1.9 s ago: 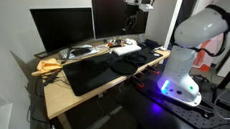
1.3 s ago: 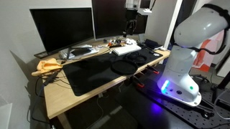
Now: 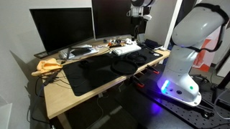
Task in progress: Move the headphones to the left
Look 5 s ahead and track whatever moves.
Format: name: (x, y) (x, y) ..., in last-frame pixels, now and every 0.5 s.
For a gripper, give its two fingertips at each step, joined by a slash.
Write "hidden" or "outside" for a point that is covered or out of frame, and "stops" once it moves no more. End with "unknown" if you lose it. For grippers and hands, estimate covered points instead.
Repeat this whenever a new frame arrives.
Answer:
gripper: (135, 39)/(133, 41) (136, 39)/(133, 41) (139, 40)/(138, 42) (139, 40)/(138, 42) (139, 43)/(137, 45) (137, 47)/(135, 49) (136, 48)/(134, 50) (136, 50)/(134, 52) (135, 51)/(134, 52) stops

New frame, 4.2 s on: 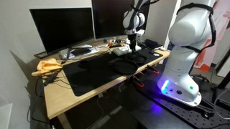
gripper: (135, 50)/(133, 52) (134, 51)/(133, 53) (133, 52)/(132, 53) (134, 52)/(133, 53) (133, 52)/(133, 53) (134, 52)/(133, 53) (133, 49)/(133, 49) (132, 45)/(132, 45) (132, 44)/(132, 44) (134, 46)/(133, 46) (136, 48)/(136, 49)

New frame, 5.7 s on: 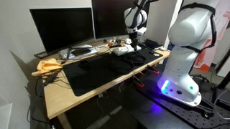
black headphones: (135, 57) (135, 57) (135, 57) (135, 57) (135, 57) (135, 57) (135, 57) (134, 57) (133, 56) (131, 54) (129, 50)
gripper: (136, 50)/(135, 50) (135, 50)/(135, 51) (135, 51)/(134, 52) (134, 51)/(133, 52) (135, 51)/(133, 53) (134, 52)/(133, 53) (134, 53)/(133, 53) (134, 52)/(133, 53) (133, 49)/(133, 50) (133, 45)/(132, 46) (133, 41)/(132, 42)

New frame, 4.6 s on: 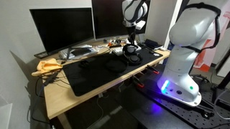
black headphones: (131, 53) (128, 50) (122, 45) (116, 41) (111, 40) (109, 44) (106, 48) (103, 51) (101, 53) (100, 54) (100, 55)
gripper: (133, 45)/(133, 45) (132, 40)/(132, 41) (128, 34)/(128, 34) (122, 30)/(122, 31) (117, 30)/(116, 31) (114, 36)/(113, 36) (113, 42)/(112, 42) (111, 45)/(110, 45) (109, 47)/(108, 47) (108, 49)/(107, 49) (108, 50)/(107, 50)

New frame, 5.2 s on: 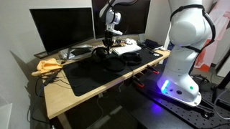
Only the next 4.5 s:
gripper: (108, 51)/(107, 50) (109, 52)/(108, 51) (110, 52)/(109, 51) (109, 52)/(107, 52) (107, 53)/(104, 52) (109, 50)/(102, 48) (114, 48)/(107, 47) (122, 48)/(116, 48) (129, 46)/(123, 47) (132, 43)/(127, 46)

